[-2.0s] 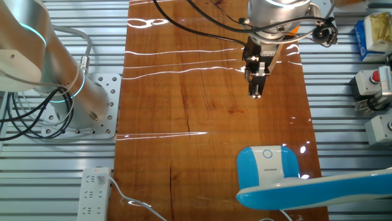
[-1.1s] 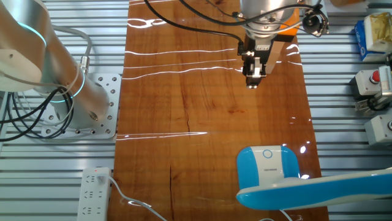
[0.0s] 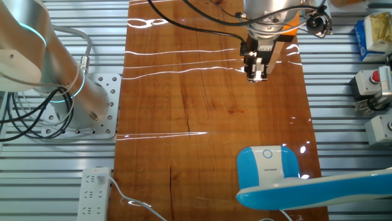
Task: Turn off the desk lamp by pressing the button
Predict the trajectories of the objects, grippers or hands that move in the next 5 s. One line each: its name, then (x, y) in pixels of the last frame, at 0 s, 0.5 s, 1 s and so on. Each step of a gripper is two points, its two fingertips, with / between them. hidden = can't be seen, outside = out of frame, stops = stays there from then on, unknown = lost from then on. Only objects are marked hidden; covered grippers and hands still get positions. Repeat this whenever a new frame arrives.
gripper: (251, 82)/(251, 82) (256, 91)/(256, 91) (267, 118)/(267, 118) (274, 134)/(274, 134) (272, 140)/(272, 140) (270, 147)/(270, 147) (268, 152)/(268, 152) (265, 158)/(265, 158) (268, 158)/(268, 158) stops

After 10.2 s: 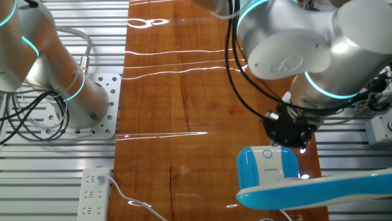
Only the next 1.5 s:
gripper: (274, 143)/(274, 143) (275, 123)/(275, 123) (273, 103)/(273, 103) (270, 96)/(270, 96)

